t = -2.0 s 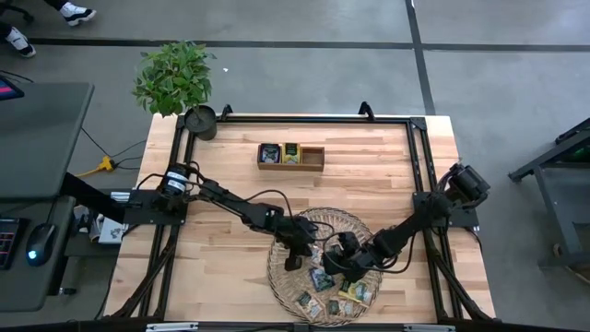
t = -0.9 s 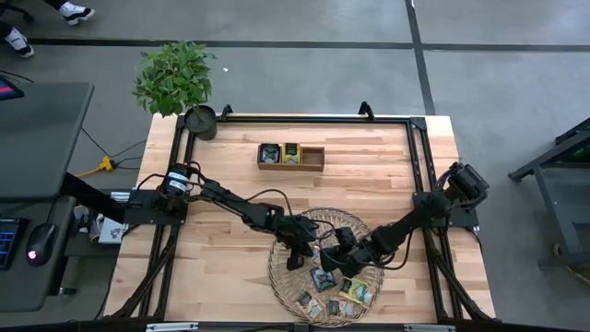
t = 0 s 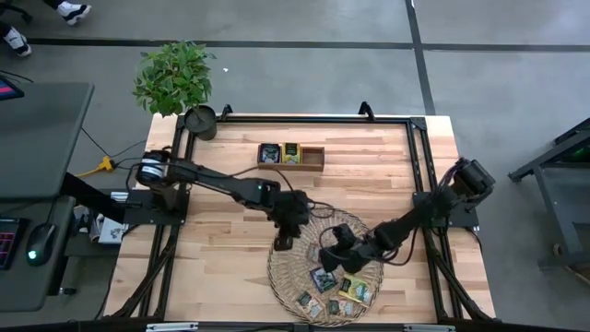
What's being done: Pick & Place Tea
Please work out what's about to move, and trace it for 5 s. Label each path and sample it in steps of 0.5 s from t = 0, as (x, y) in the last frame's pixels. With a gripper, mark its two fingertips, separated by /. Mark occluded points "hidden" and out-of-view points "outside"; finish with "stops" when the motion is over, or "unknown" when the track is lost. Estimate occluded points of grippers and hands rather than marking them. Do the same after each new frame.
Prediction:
pale pink tea packet: (316, 253) (322, 217) (327, 181) (333, 145) (322, 139) (313, 148) stops
robot's left gripper: (300, 235)/(299, 238) (300, 219)/(300, 222) (308, 196)/(308, 198) (314, 173)/(314, 174) (295, 173)/(295, 174) (276, 180)/(275, 181) (274, 187)/(272, 188) stops
robot's right gripper: (323, 257)/(323, 257) (334, 219)/(334, 219) (342, 180)/(342, 180) (340, 146)/(340, 146) (330, 137)/(330, 137) (323, 147)/(323, 146) (321, 148)/(321, 148) (322, 146)/(322, 146) (323, 147)/(323, 145) (323, 150)/(323, 146) (325, 158)/(324, 155)

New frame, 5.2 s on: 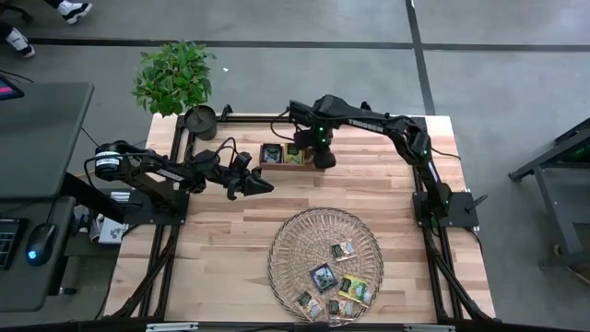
robot's left gripper: (273, 189)/(272, 190) (274, 189)/(272, 190) (274, 189)/(273, 191) (274, 190)/(273, 191) (274, 190)/(273, 191) (274, 190)/(273, 191) (274, 190)/(273, 191) (274, 190)/(273, 192) (282, 193)/(281, 195) (296, 209)/(296, 211) (321, 232)/(322, 232)
robot's right gripper: (319, 156)/(319, 153) (309, 154)/(308, 151) (307, 153)/(304, 147) (316, 161)/(312, 152) (313, 158)/(312, 151) (314, 151)/(317, 145) (316, 149)/(318, 144) (326, 142)/(328, 136) (342, 173)/(343, 166) (343, 209)/(345, 202) (358, 231)/(358, 231)

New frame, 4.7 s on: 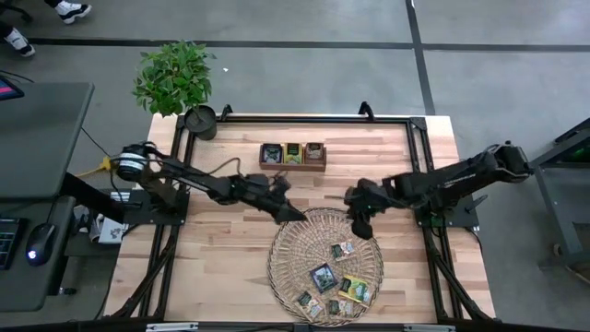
robot's left gripper: (305, 217)/(305, 219) (330, 241)/(332, 240) (334, 241)/(336, 240) (333, 240)/(335, 239) (330, 242)/(332, 241) (340, 246)/(343, 246) (337, 246)/(340, 245) (332, 241)/(334, 241) (329, 244)/(332, 244) (332, 243)/(336, 243) (329, 240)/(339, 240)
robot's right gripper: (346, 218)/(347, 213) (359, 239)/(359, 239) (356, 249)/(356, 249) stops

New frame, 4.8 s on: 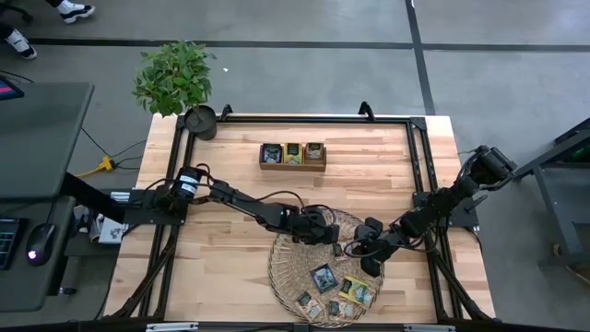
pale pink tea packet: (343, 249) (342, 249) (342, 248) (341, 248) (342, 249) (343, 245) (347, 217) (338, 167) (322, 127) (313, 120) (314, 133)
robot's left gripper: (328, 240)/(336, 240) (329, 244)/(340, 243) (331, 245)/(339, 243) (334, 245)/(335, 245) (334, 246)/(334, 246) (335, 244)/(335, 244) (338, 219)/(338, 219) (331, 171)/(331, 171) (313, 120)/(313, 120) (304, 111)/(304, 111) (306, 128)/(306, 128)
robot's right gripper: (354, 253)/(354, 253) (354, 253)/(354, 253) (352, 252)/(352, 252) (351, 252)/(351, 252) (351, 253)/(351, 253) (352, 245)/(352, 245) (363, 228)/(363, 228) (366, 226)/(366, 226) (366, 224)/(366, 224) (364, 213)/(364, 213) (364, 208)/(364, 208)

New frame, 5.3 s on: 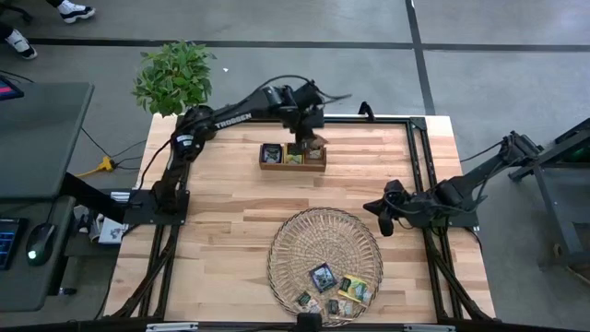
robot's left gripper: (313, 136)/(313, 136) (308, 144)/(308, 144) (308, 141)/(308, 141) (309, 141)/(309, 141) (310, 142)/(310, 143) (311, 137)/(311, 144) (313, 140)/(314, 144) (318, 168)/(318, 168) (319, 226)/(319, 226) (301, 255)/(301, 255) (286, 271)/(286, 271)
robot's right gripper: (364, 207)/(364, 207) (361, 212)/(361, 212) (359, 214)/(359, 214) (359, 214)/(359, 214) (360, 215)/(360, 215) (360, 215)/(360, 215) (360, 215)/(360, 215) (361, 222)/(361, 222) (365, 238)/(365, 238) (361, 250)/(361, 250) (362, 262)/(362, 262)

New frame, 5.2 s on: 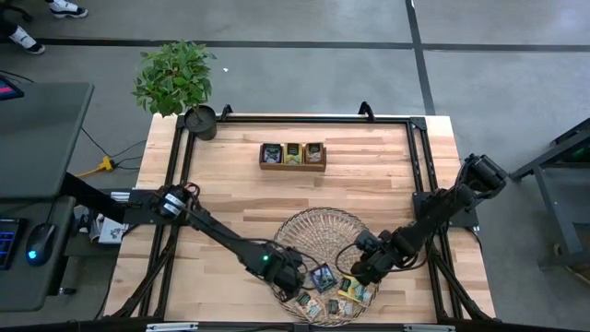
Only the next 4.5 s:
round wicker basket: (324, 267) (321, 258) (308, 242) (306, 236) stops
dark blue tea packet: (323, 278) (317, 270) (303, 253) (302, 245) (302, 244) (301, 244) (301, 244) (301, 244) hidden hidden
yellow tea packet: (355, 290) (349, 285) (334, 267) (334, 259) stops
pale pink tea packet: (309, 304) (300, 294) (287, 278) (286, 270) stops
pale pink tea packet: (340, 307) (332, 300) (317, 282) (317, 275) stops
robot's left gripper: (287, 272)/(287, 272) (281, 263)/(281, 263) (263, 243)/(263, 243) (261, 236)/(261, 236) (269, 236)/(269, 236) (297, 247)/(297, 247) (298, 240)/(298, 240) (296, 240)/(296, 240) stops
robot's right gripper: (363, 262)/(363, 262) (364, 250)/(364, 250) (348, 233)/(348, 233) (345, 228)/(345, 228) (341, 229)/(341, 229) (339, 247)/(339, 247) (332, 262)/(332, 262) (332, 261)/(332, 261) (331, 265)/(331, 265) (328, 258)/(327, 254)

